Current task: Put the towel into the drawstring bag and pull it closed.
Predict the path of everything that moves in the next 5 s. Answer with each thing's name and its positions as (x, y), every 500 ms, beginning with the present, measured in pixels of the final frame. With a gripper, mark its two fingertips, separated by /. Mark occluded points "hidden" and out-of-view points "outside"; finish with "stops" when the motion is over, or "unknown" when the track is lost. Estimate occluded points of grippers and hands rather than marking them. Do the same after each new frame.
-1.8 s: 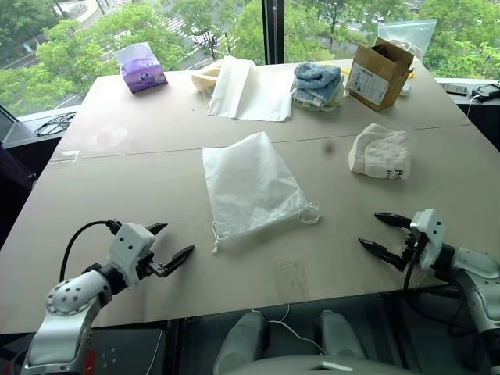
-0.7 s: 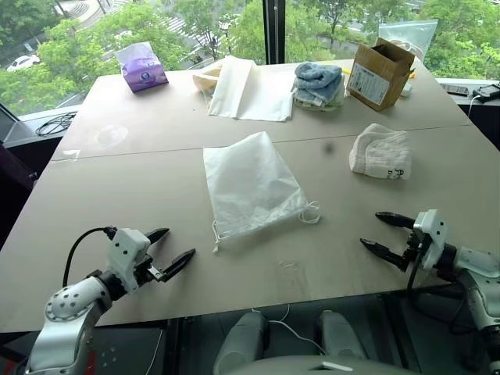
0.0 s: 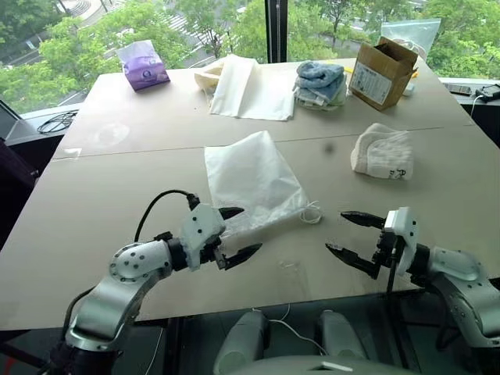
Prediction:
white drawstring bag: (252, 185) (252, 182) (252, 176) (254, 168) (253, 152) (251, 150) (241, 153) (233, 154) (231, 155) (230, 154) (234, 150)
folded off-white towel: (382, 153) (382, 153) (382, 153) (382, 153) (382, 153) (382, 153) (373, 150) (365, 147) stops
left gripper: (245, 209)/(262, 244) (245, 197)/(259, 228) (250, 210)/(255, 221) (250, 195)/(252, 198) (246, 160)/(248, 163) (243, 139)/(245, 142) (242, 136)/(245, 139) (240, 154)/(247, 167) (238, 171)/(243, 192) (235, 174)/(238, 194) (235, 182)/(237, 188)
right gripper: (341, 214)/(325, 244) (335, 207)/(316, 234) (336, 205)/(316, 232) (338, 204)/(317, 230) (371, 178)/(344, 199) (398, 155)/(377, 161) (384, 150)/(371, 148) (366, 148)/(359, 148) (361, 146)/(357, 148) stops

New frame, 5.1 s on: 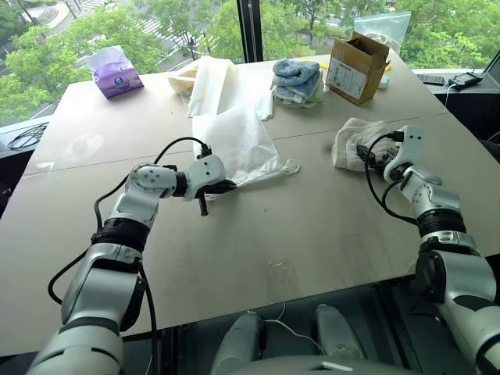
white drawstring bag: (234, 149) (231, 146) (233, 151) (240, 149) (247, 148) (247, 147) (244, 145) (241, 144) (240, 143) (230, 139) (227, 138)
folded off-white towel: (362, 146) (362, 146) (365, 149) (372, 159) (380, 169) stops
left gripper: (235, 184)/(237, 187) (236, 179)/(237, 182) (238, 173)/(246, 185) (247, 165)/(260, 184) (257, 157)/(275, 182) (276, 143)/(292, 170) (278, 136)/(291, 165) (279, 138)/(289, 165) (271, 138)/(283, 163) (253, 137)/(266, 160) (241, 139)/(252, 155)
right gripper: (360, 146)/(357, 148) (360, 146)/(356, 148) (352, 157)/(347, 162) (337, 181)/(326, 198) (322, 205)/(305, 233) (326, 203)/(306, 227) (328, 203)/(306, 227) (326, 208)/(305, 232) stops

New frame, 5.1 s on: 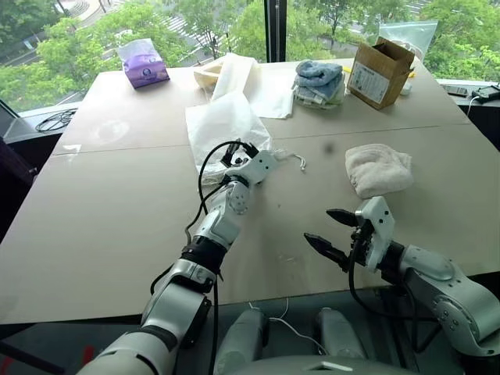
white drawstring bag: (227, 138) (233, 128) (240, 118) (245, 109) (254, 117) (255, 120) (248, 126) (243, 123) (241, 123) (252, 127) (252, 110)
left gripper: (239, 139)/(249, 155) (244, 125)/(252, 136) (250, 111)/(254, 117) (255, 104)/(257, 107) (259, 108)/(262, 111) (243, 114)/(246, 118) (221, 127)/(223, 130) (193, 110)/(196, 116) (209, 127)/(219, 146) (218, 138)/(221, 143) (205, 80)/(209, 84)
right gripper: (326, 211)/(303, 234) (327, 208)/(304, 230) (327, 204)/(305, 227) (329, 202)/(307, 224) (330, 200)/(307, 221) (329, 200)/(307, 221) (331, 201)/(309, 222) (333, 202)/(309, 222) (333, 202)/(309, 222) (345, 187)/(320, 208) (408, 142)/(375, 157)

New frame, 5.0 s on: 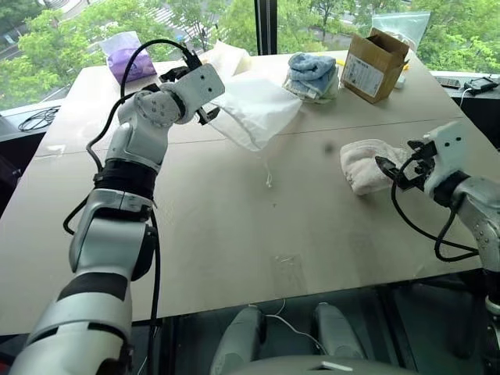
white drawstring bag: (252, 110) (250, 114) (249, 124) (253, 126) (256, 127) (260, 127) (259, 126) (261, 127) (259, 126) (261, 125) (266, 122)
folded off-white towel: (373, 166) (368, 164) (354, 166) (340, 173) (333, 179) (324, 177) (326, 179) (327, 181) (327, 183) (325, 184) (316, 184)
left gripper: (205, 80)/(209, 84) (195, 84)/(198, 88) (202, 111)/(222, 129) (213, 123)/(240, 154) (210, 121)/(241, 157) (202, 117)/(224, 150) (215, 123)/(228, 152) (223, 129)/(233, 156) (224, 122)/(232, 151) (226, 120)/(234, 143) (238, 120)/(241, 127)
right gripper: (408, 142)/(375, 157) (383, 161)/(374, 162) (357, 167)/(353, 170) (342, 174)/(339, 175) (335, 180)/(332, 182) (326, 179)/(323, 180) (328, 181)/(325, 182) (329, 182)/(326, 184) (329, 184)/(326, 186) (327, 185)/(323, 187) (319, 185)/(316, 187)

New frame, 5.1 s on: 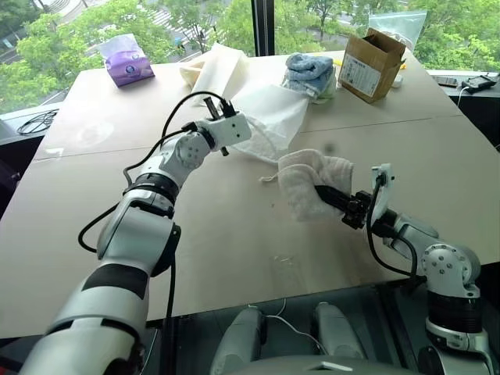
white drawstring bag: (267, 122) (271, 117) (283, 125) (276, 107) (273, 105) (269, 116) (256, 115) (258, 118) (267, 136) (275, 145) (283, 149)
folded off-white towel: (314, 184) (284, 167) (318, 146) (301, 138) (298, 131) (291, 129) (280, 131) (277, 132) (279, 139) (282, 144) (283, 145)
left gripper: (240, 120)/(243, 123) (256, 105)/(259, 109) (273, 131)/(274, 134) (288, 140)/(289, 143) (292, 142)/(292, 145) (293, 137)/(294, 140) (296, 133)/(297, 135) (303, 142)/(304, 145) (305, 140)/(306, 143) (306, 143)/(307, 146) (300, 142)/(300, 145)
right gripper: (317, 185)/(314, 187) (287, 168)/(284, 170) (320, 146)/(316, 148) (303, 139)/(300, 143) (301, 131)/(297, 135) (294, 130)/(291, 134) (287, 137)/(284, 141) (288, 140)/(285, 144) (291, 142)/(287, 146) (293, 144)/(288, 150) (297, 146)/(286, 154)

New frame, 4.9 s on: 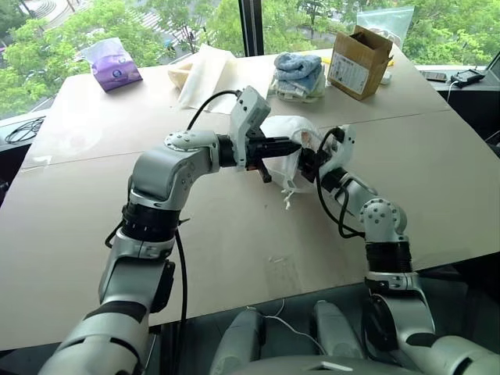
white drawstring bag: (281, 150) (289, 143) (290, 144) (290, 144) (288, 144) (287, 130) (285, 134) (284, 135) stops
folded off-white towel: (283, 146) (284, 141) (285, 141) (285, 141) (285, 141) (283, 134) stops
left gripper: (301, 144)/(302, 147) (295, 138)/(296, 140) (297, 136)/(297, 139) (295, 136)/(296, 138) (295, 136)/(295, 139) (286, 139)/(300, 154) (282, 160)/(293, 174) (287, 168)/(297, 184) (284, 175)/(294, 190) (289, 173)/(300, 184) (290, 173)/(292, 176)
right gripper: (294, 141)/(286, 151) (309, 163)/(288, 166) (362, 179)/(334, 190) (344, 167)/(331, 173) (348, 137)/(344, 139) (366, 60)/(362, 63) (355, 78)/(352, 81) (352, 80)/(349, 84) (352, 83)/(348, 86) (352, 86)/(348, 89) (352, 87)/(348, 91)

